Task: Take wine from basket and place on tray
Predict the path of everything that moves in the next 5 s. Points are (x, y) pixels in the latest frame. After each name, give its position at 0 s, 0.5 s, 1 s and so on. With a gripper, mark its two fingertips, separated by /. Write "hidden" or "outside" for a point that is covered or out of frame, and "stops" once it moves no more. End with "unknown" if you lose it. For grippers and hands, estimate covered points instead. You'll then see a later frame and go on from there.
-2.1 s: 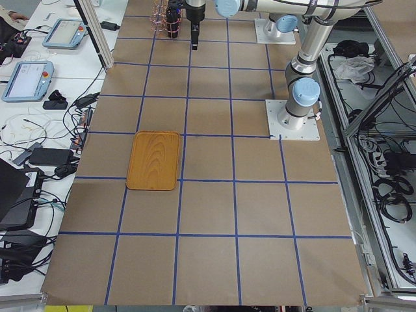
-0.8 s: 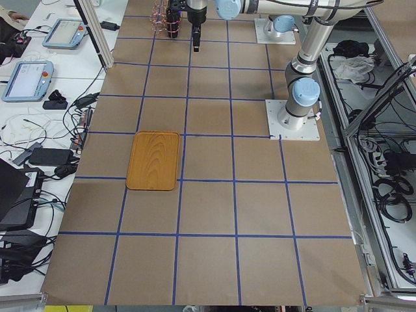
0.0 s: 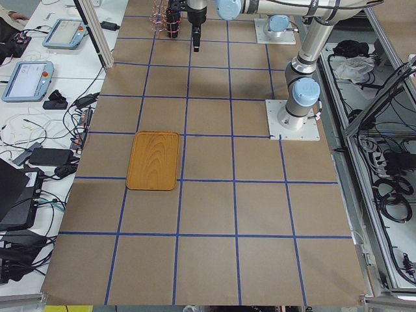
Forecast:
dark wine bottle: hidden hidden hidden hidden hidden hidden hidden hidden hidden (202, 45) (205, 55)
robot's left gripper: (196, 52)/(196, 39) (196, 52)/(196, 39) (196, 52)/(196, 39) (196, 52)/(196, 39) (196, 52)/(196, 39) (196, 52)/(196, 39) (196, 53)/(196, 40) (194, 55)/(194, 42) (191, 61)/(192, 47) (189, 66)/(188, 52) (188, 73)/(188, 58)
robot's right gripper: outside outside outside outside outside outside outside outside (195, 6)/(195, 3) (201, 28)/(202, 25) (205, 41)/(206, 37)

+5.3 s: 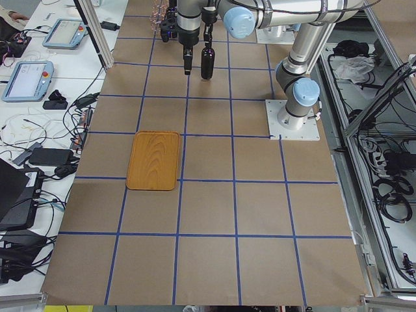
dark wine bottle: (207, 61) (209, 63) (210, 65) (209, 68) (208, 71) (208, 73) (209, 75) stops
robot's left gripper: (188, 74)/(188, 60) (188, 74)/(188, 59) (188, 74)/(188, 59) (188, 75)/(188, 60) (188, 74)/(188, 59) (188, 74)/(188, 59) (188, 75)/(188, 60) (188, 75)/(188, 60) (188, 70)/(188, 56) (194, 55)/(195, 42) (204, 55)/(205, 43)
robot's right gripper: (207, 45)/(208, 41) (208, 47)/(209, 43) (210, 49)/(211, 45) (209, 51)/(210, 48) (209, 55)/(211, 51) (210, 58)/(212, 55) (208, 60)/(212, 53) (206, 48)/(211, 40) (202, 19)/(205, 10) outside outside

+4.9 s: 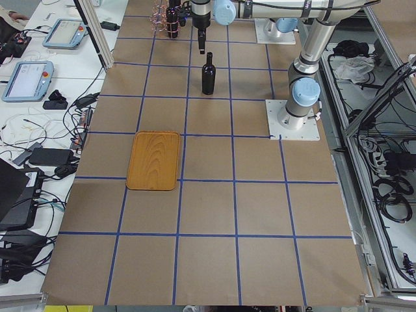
dark wine bottle: (209, 77) (209, 77) (209, 77) (209, 77) (207, 76) (199, 76) (186, 80) (173, 98) (161, 115) (156, 127) (155, 137)
robot's left gripper: (202, 54)/(203, 42) (211, 62)/(211, 50) (213, 64)/(214, 52) (213, 64)/(213, 57) (212, 63)/(212, 59) (206, 60)/(206, 56) (191, 66)/(192, 61) (173, 84)/(174, 79) (164, 102)/(166, 97) (160, 118)/(162, 113) (160, 129)/(162, 124)

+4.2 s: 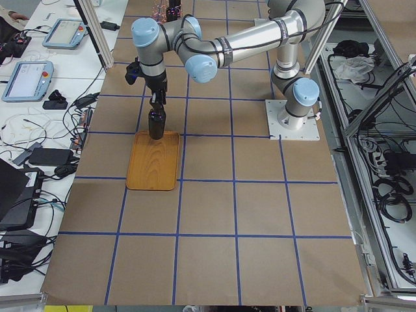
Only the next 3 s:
dark wine bottle: (157, 122) (156, 131) (155, 140) (155, 146) (154, 148) (152, 148) (150, 148)
robot's left gripper: (162, 109)/(164, 104) (161, 124)/(163, 118) (160, 132)/(162, 127) (157, 137)/(159, 131) (157, 139)/(159, 133) (157, 136)/(162, 122) (165, 109)/(170, 92)

